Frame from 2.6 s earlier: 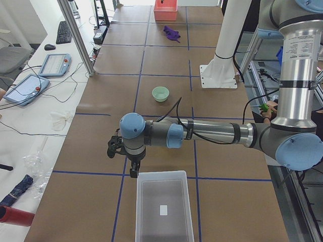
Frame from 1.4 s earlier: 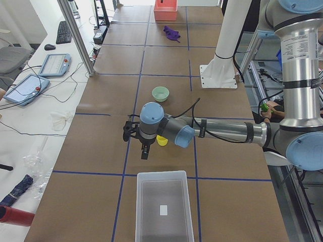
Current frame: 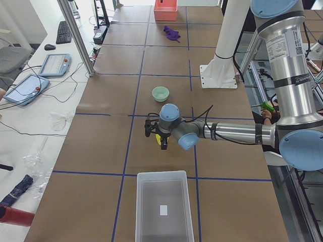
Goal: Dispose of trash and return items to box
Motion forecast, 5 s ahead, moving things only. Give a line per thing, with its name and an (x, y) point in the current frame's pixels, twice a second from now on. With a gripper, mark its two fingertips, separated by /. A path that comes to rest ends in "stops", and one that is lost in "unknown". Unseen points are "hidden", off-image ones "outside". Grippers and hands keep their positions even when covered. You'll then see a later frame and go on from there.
yellow cup: (162, 140) (162, 140) (162, 140) (162, 140) (162, 138) (160, 132) (158, 126) (153, 121) (135, 118) (127, 119) (125, 126)
robot's left gripper: (162, 147)/(162, 133) (162, 151)/(162, 137) (162, 150)/(163, 136) (162, 149)/(162, 137) (161, 143)/(161, 142) (161, 135)/(161, 135) (160, 126)/(160, 125) (154, 126)/(154, 125) (132, 123)/(132, 122) (124, 124)/(124, 123) (122, 129)/(122, 128)
robot's right gripper: (162, 4)/(163, 1) (162, 4)/(163, 1) (162, 4)/(162, 1) (161, 4)/(162, 1) (161, 4)/(162, 1) (161, 4)/(162, 1) (162, 7)/(162, 5) (162, 13)/(164, 10) (164, 24)/(166, 21) (167, 31)/(170, 27) (169, 33)/(172, 28)

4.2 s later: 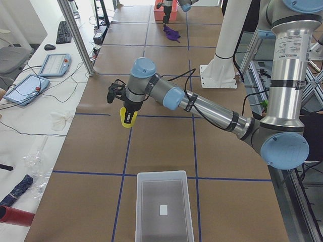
yellow cup: (128, 117) (126, 121) (126, 132) (128, 149) (132, 164) (142, 177) hidden hidden hidden hidden (167, 190)
purple cloth: (172, 34) (172, 34) (172, 34) (172, 33) (173, 32) (172, 27) (168, 17) (164, 8) (161, 3) stops
robot's left gripper: (126, 123)/(127, 122) (123, 125)/(123, 125) (122, 133)/(122, 132) (121, 149)/(121, 148) (130, 170)/(130, 169) (140, 183)/(140, 182) (150, 193)/(150, 193) (157, 196)/(157, 196) (162, 195)/(162, 194) (164, 195)/(165, 194) (156, 194)/(162, 181)
robot's right gripper: (165, 28)/(168, 24) (168, 32)/(171, 28) (170, 33)/(172, 29) (170, 33)/(171, 31) (171, 31)/(171, 31) (170, 22)/(171, 22) (167, 7)/(167, 7) outside outside outside outside

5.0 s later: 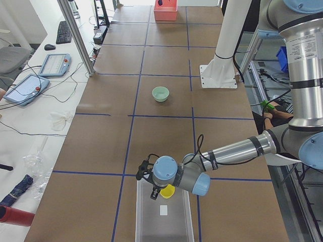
light green bowl: (160, 94) (160, 94) (160, 94) (160, 94) (160, 94) (160, 94) (160, 94) (161, 94) (163, 92) (160, 88) (155, 81)
purple cloth: (160, 2) (161, 1) (163, 1) (163, 4) (164, 9) stops
robot's left gripper: (155, 194)/(161, 180) (141, 169)/(149, 153) (140, 138)/(145, 124) (149, 114)/(151, 101) (155, 103)/(156, 90) (161, 99)/(160, 88) (161, 102)/(160, 91) (161, 104)/(161, 95) (164, 102)/(164, 101) (165, 94)/(165, 93) (157, 88)/(157, 88)
robot's right gripper: outside outside outside outside outside outside outside (159, 2)/outside stops

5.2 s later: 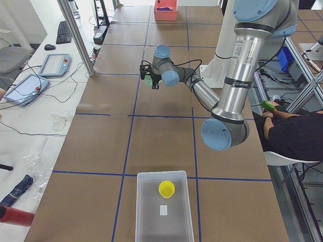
light green bowl: (153, 79) (144, 95) (136, 113) (130, 149) (138, 180) (151, 209) (157, 222) (157, 225) stops
robot's left gripper: (154, 89)/(154, 88) (146, 97)/(146, 97) (135, 121)/(135, 120) (126, 158)/(126, 158) (126, 203)/(127, 202) (150, 230)/(150, 230) (154, 236)/(154, 234) (148, 240)/(153, 223) (139, 222)/(146, 201) (137, 193)/(142, 173) (134, 175)/(138, 156)

